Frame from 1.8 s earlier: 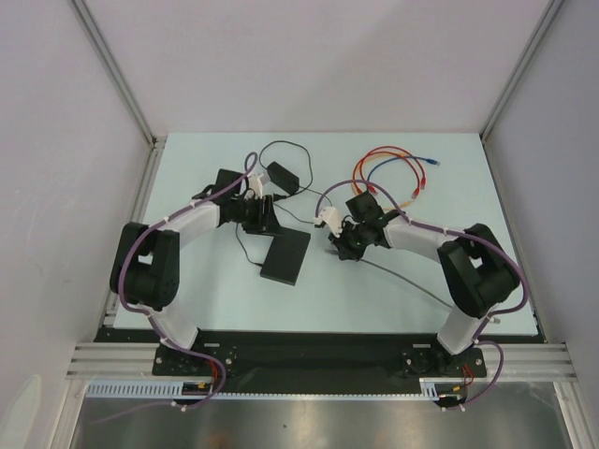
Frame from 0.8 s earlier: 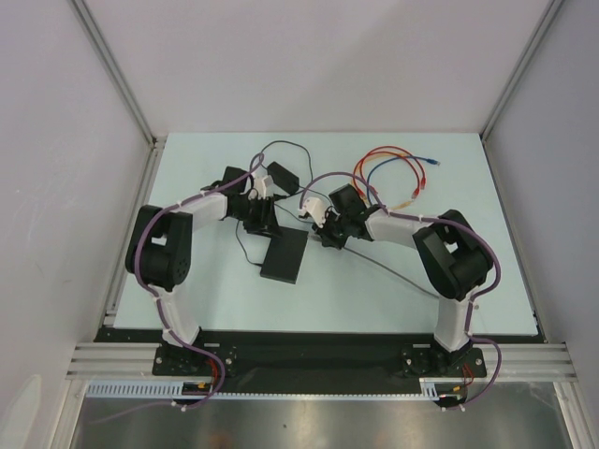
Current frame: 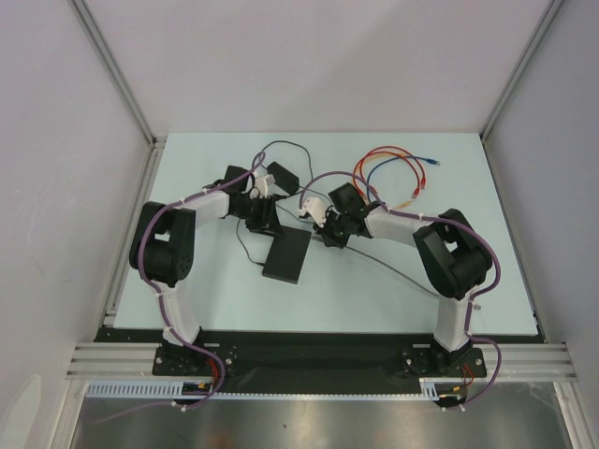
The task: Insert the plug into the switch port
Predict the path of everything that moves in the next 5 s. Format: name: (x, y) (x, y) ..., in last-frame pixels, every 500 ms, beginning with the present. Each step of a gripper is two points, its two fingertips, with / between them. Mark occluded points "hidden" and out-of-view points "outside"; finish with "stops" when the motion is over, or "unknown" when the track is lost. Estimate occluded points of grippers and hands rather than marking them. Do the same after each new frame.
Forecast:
grey ethernet cable: (396, 270) (394, 268) (393, 265) (391, 262) (391, 263) (390, 262) (390, 262) (388, 263) stops
robot's left gripper: (276, 234)/(283, 234) (277, 234)/(284, 233) (277, 234)/(284, 233) (276, 228)/(282, 229) (277, 228)/(283, 229) (276, 227)/(282, 228) (277, 227)/(282, 228) (274, 228)/(283, 229) (278, 220)/(290, 225) (285, 243)/(299, 253) (281, 238)/(294, 246)
robot's right gripper: (327, 243)/(327, 243) (327, 244)/(327, 244) (325, 244)/(325, 244) (322, 240)/(322, 240) (321, 239)/(321, 239) (319, 238)/(319, 238) (318, 237)/(318, 237) (320, 239)/(320, 239) (313, 240)/(313, 240) stops

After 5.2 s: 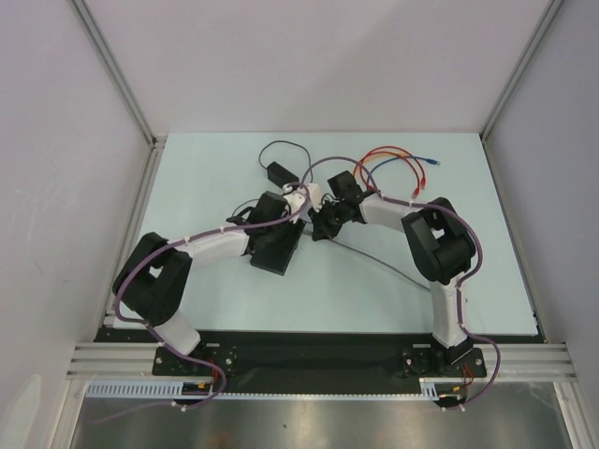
red ethernet cable: (387, 171) (387, 171) (387, 171) (387, 171) (389, 169) (393, 164) (385, 154) (356, 171) (343, 214) (338, 225) (346, 185)
red ethernet cable: (386, 171) (386, 171) (386, 171) (386, 171) (385, 170) (385, 167) (372, 166) stops
blue ethernet cable: (393, 184) (393, 184) (393, 184) (393, 184) (393, 184) (393, 185) (388, 195) stops
robot's left gripper: (281, 237)/(296, 245) (287, 211)/(304, 221) (283, 202)/(300, 210) (280, 204)/(297, 211) (278, 204)/(295, 209) (280, 196)/(297, 202) (284, 188)/(299, 196) (301, 151)/(305, 182) (325, 186)/(318, 212) (325, 217)/(325, 217) (318, 172)/(318, 172)
robot's right gripper: (315, 237)/(315, 237) (324, 227)/(335, 215) (374, 178)/(386, 173) (383, 184)/(395, 182) (365, 189)/(372, 187) (371, 178)/(372, 178) (387, 144)/(387, 144) (370, 171)/(370, 171) (344, 228)/(344, 228) (344, 227)/(345, 224) (396, 144)/(404, 145)

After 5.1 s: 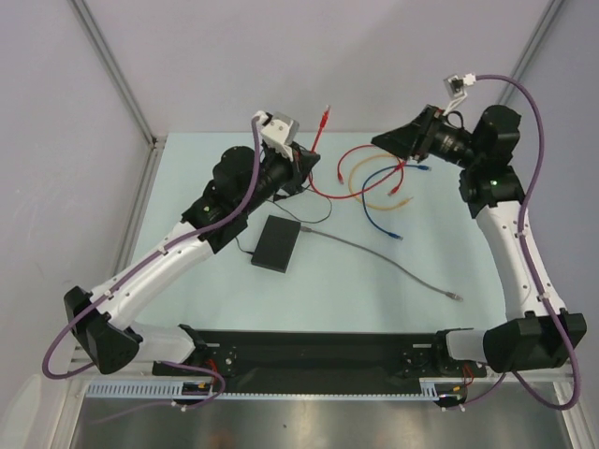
red ethernet cable: (348, 173) (356, 168) (358, 167) (359, 166) (385, 187) (374, 202) (359, 217) (349, 223) (347, 220) stops
robot's left gripper: (319, 154)/(319, 154) (327, 143)/(327, 143) (329, 143)/(329, 143) (327, 147)/(333, 149) (257, 165)/(277, 169) (259, 211)/(273, 212) (263, 221)/(275, 221) (267, 223)/(278, 223) (271, 223)/(281, 223) (271, 220)/(281, 220) (253, 219)/(264, 218)
robot's right gripper: (374, 138)/(381, 137) (330, 126)/(336, 125) (322, 118)/(327, 116) (320, 118)/(320, 118) (334, 177)/(334, 177) (326, 233)/(326, 233) (322, 248)/(322, 248) (314, 243)/(314, 243) (312, 239)/(312, 239) stops

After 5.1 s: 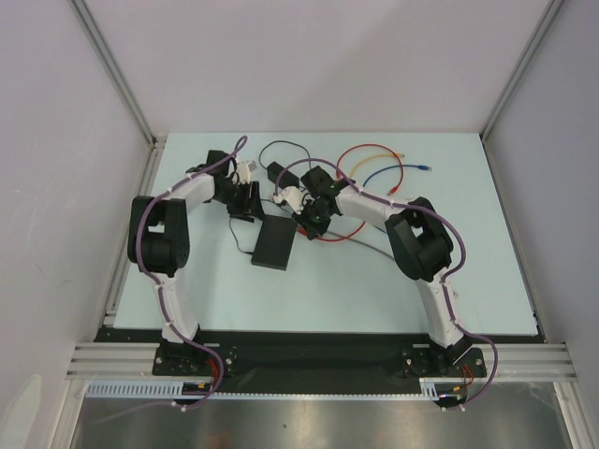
robot's left gripper: (254, 220)/(265, 220) (267, 221)/(277, 221) (272, 220)/(281, 220) (274, 218)/(283, 219) (275, 217)/(283, 219) (275, 216)/(283, 218) stops

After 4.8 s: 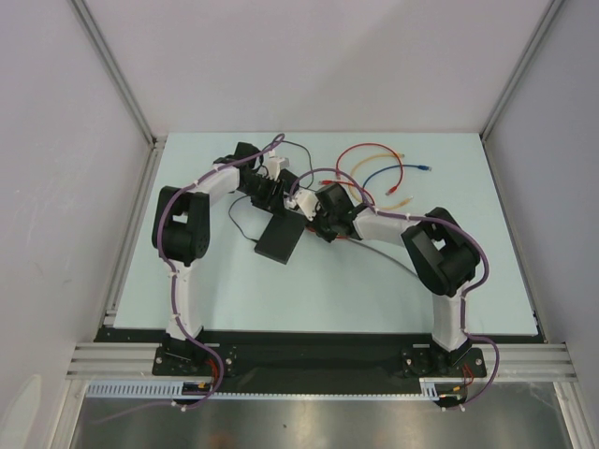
robot's left gripper: (279, 214)/(286, 216) (279, 214)/(287, 216) (279, 214)/(287, 216) (278, 213)/(286, 216) (280, 213)/(287, 215) (280, 213)/(288, 215) (280, 212)/(287, 214) (281, 212)/(287, 214) (276, 220)/(285, 221) (272, 210)/(284, 211) (271, 201)/(284, 203)
robot's right gripper: (318, 233)/(318, 233) (318, 233)/(318, 233) (317, 234)/(318, 233) (316, 234)/(317, 232) (317, 234)/(317, 234) (316, 235)/(316, 235) (314, 234)/(314, 234) (313, 232)/(313, 232) (308, 238)/(317, 225) (359, 170)/(375, 164) (389, 174)/(405, 174)

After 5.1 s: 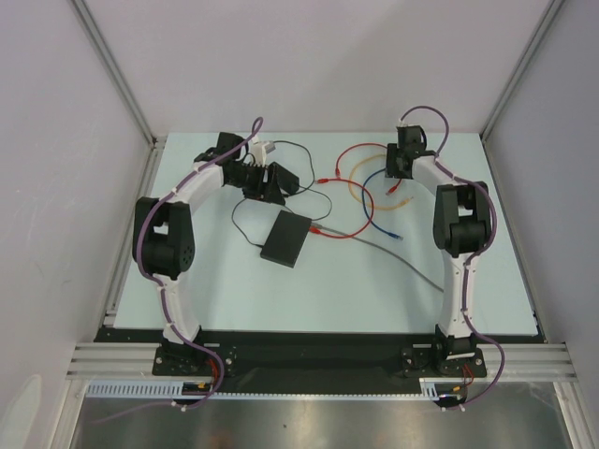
red ethernet cable: (372, 166) (372, 164) (367, 154) (358, 140) (362, 151) (374, 155) (386, 159) (393, 169) (371, 209) (371, 219) (373, 225)
robot's left gripper: (271, 201)/(284, 203) (271, 198)/(284, 200) (271, 158)/(285, 165) (301, 169)/(307, 199) (312, 175)/(325, 193) (360, 188)/(369, 192) (375, 196)/(375, 196) (354, 229)/(354, 229) (340, 252)/(340, 252) (336, 262)/(336, 262) (336, 262)/(336, 262)
robot's right gripper: (392, 174)/(407, 175) (403, 170)/(403, 170) (427, 127)/(427, 127) (399, 145)/(399, 145) (400, 163)/(400, 163) (393, 151)/(393, 151) (387, 151)/(387, 151) (421, 181)/(439, 177) (361, 240)/(363, 229) (348, 260)/(349, 251) (349, 258)/(349, 258)

